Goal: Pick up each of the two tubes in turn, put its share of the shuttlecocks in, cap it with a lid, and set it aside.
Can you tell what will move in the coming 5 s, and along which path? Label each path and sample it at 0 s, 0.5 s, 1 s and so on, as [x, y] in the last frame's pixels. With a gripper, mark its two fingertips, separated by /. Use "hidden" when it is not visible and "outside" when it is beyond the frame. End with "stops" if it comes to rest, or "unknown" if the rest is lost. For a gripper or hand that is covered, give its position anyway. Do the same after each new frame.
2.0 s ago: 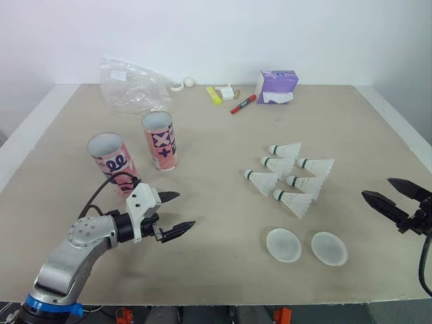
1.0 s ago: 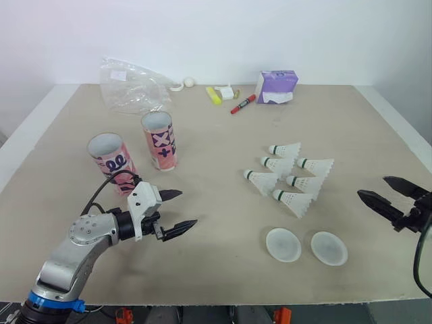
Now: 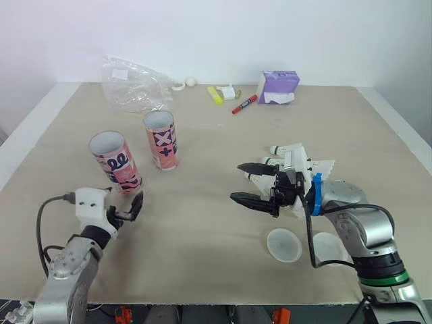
pink tube with purple lettering: [115, 164] [115, 164] [119, 161] [125, 161] [131, 163] [136, 164] [183, 187] [217, 202] [222, 195] stops
left gripper: [111, 188]/[142, 191] [107, 177]/[140, 180] [113, 173]/[146, 175] [118, 173]/[149, 178] [123, 175]/[152, 182] [127, 177]/[155, 186] [167, 196]/[179, 213] [194, 207]/[197, 229] [199, 200]/[201, 220] [201, 198]/[203, 216] [201, 198]/[204, 216]
right gripper: [237, 167]/[229, 196] [236, 169]/[229, 197] [237, 169]/[229, 197] [237, 170]/[229, 200] [236, 172]/[229, 204] [236, 174]/[229, 207] [253, 185]/[245, 219] [263, 191]/[254, 225] [309, 191]/[287, 212] [321, 201]/[293, 211] [314, 204]/[288, 208]

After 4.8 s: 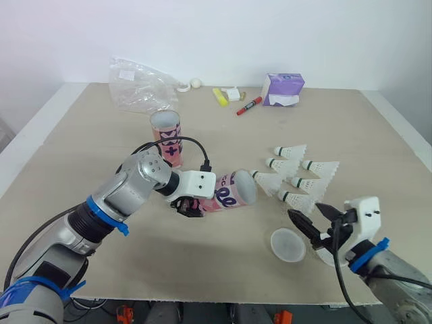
white shuttlecock with green band: [299, 202] [301, 202] [309, 191] [277, 178] hidden hidden hidden hidden hidden hidden hidden
white shuttlecock with green band: [268, 182] [269, 182] [271, 182] [273, 183] [274, 183] [275, 183] [275, 183] [275, 183] [275, 176] [273, 167] hidden
right gripper: [315, 203]/[288, 210] [311, 206]/[289, 206] [306, 196]/[299, 197] [283, 186]/[278, 189] [288, 172]/[273, 190] [289, 171]/[268, 190] [284, 181]/[262, 186] [273, 180]/[260, 180] [268, 172]/[263, 173] [280, 165]/[272, 168] [306, 166]/[289, 172]

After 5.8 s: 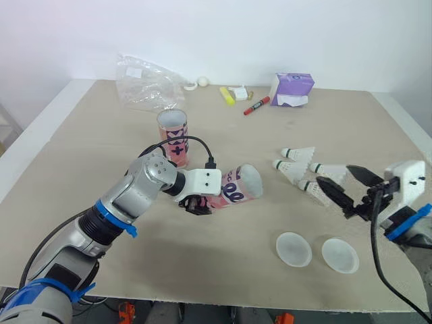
white shuttlecock with green band: [317, 191] [318, 191] [319, 190] [318, 190] [312, 176] [276, 179] [255, 182] hidden hidden hidden hidden
right gripper: [346, 166]/[316, 178] [339, 178]/[309, 186] [331, 189]/[302, 194] [313, 192]/[308, 192] [309, 184]/[304, 187] [283, 187]/[270, 193] [274, 168]/[265, 197] [266, 164]/[262, 195] [254, 176]/[251, 190] [248, 180]/[245, 183] [271, 178]/[269, 180]

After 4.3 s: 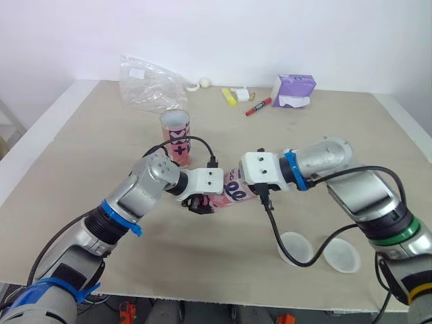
pink tube with purple lettering: [233, 188] [234, 188] [237, 188] [250, 182] [254, 186] [250, 200] stops
white shuttlecock with green band: hidden hidden [250, 183] [259, 171] [259, 172] [254, 190] [254, 188] [254, 188] [254, 188] [254, 188] hidden
round white plastic lid: [296, 250] [296, 250] [300, 251] [298, 250] [297, 250] [297, 250] [297, 250] [297, 250] [295, 249] [295, 191] [268, 180]
left gripper: [211, 195]/[215, 212] [212, 195]/[215, 212] [215, 195]/[218, 213] [239, 193]/[243, 214] [252, 198]/[257, 219] [250, 209]/[255, 229] stops
right gripper: [247, 184]/[245, 187] [248, 175]/[246, 178] [306, 182]/[303, 185] [307, 204]/[304, 207] [308, 218]/[306, 221] [310, 220]/[308, 223] [300, 216]/[299, 245] [296, 214]/[290, 244] [292, 229]/[289, 237] [292, 168]/[290, 174] [264, 162]/[262, 168]

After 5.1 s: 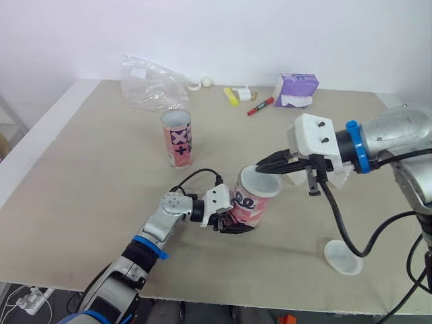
left gripper: [250, 208]/[254, 227] [250, 208]/[254, 227] [250, 208]/[254, 227] [250, 208]/[254, 227] [250, 208]/[254, 227] [249, 208]/[253, 227] [248, 208]/[253, 227] [249, 206]/[253, 229] [248, 201]/[252, 233] [239, 196]/[244, 230] [225, 190]/[231, 223]
right gripper: [257, 165]/[255, 170] [254, 162]/[252, 167] [255, 161]/[254, 167] [258, 158]/[257, 164] [261, 155]/[261, 161] [250, 179]/[249, 184] [256, 170]/[255, 174] [271, 163]/[267, 173] [280, 187]/[272, 212] [275, 199]/[260, 228] [259, 203]/[237, 227]

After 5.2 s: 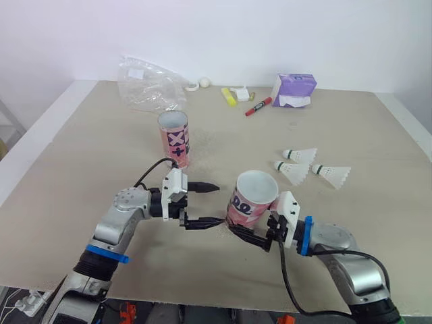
pink tube with purple lettering: [250, 202] [273, 191] [296, 180] [331, 177] [385, 189] [427, 199] [417, 202] [419, 205] [422, 207] [424, 210] [420, 211]
round white plastic lid: [257, 187] [284, 174] [311, 160] [327, 153] hidden hidden hidden hidden hidden hidden hidden
left gripper: [220, 188]/[225, 220] [221, 192]/[225, 225] [221, 195]/[224, 229] [223, 197]/[227, 232] [229, 196]/[233, 232] [233, 196]/[238, 231] [234, 195]/[238, 231] [212, 186]/[223, 216] [191, 177]/[207, 201] [169, 168]/[191, 186] [159, 157]/[181, 169]
right gripper: [252, 205]/[228, 227] [270, 195]/[245, 213] [288, 185]/[261, 199] [321, 182]/[293, 192] [375, 188]/[348, 194] [417, 194]/[391, 197] [412, 203]/[384, 209] [363, 193]/[341, 207] [314, 183]/[298, 204] [265, 173]/[254, 201] [263, 173]/[252, 200]

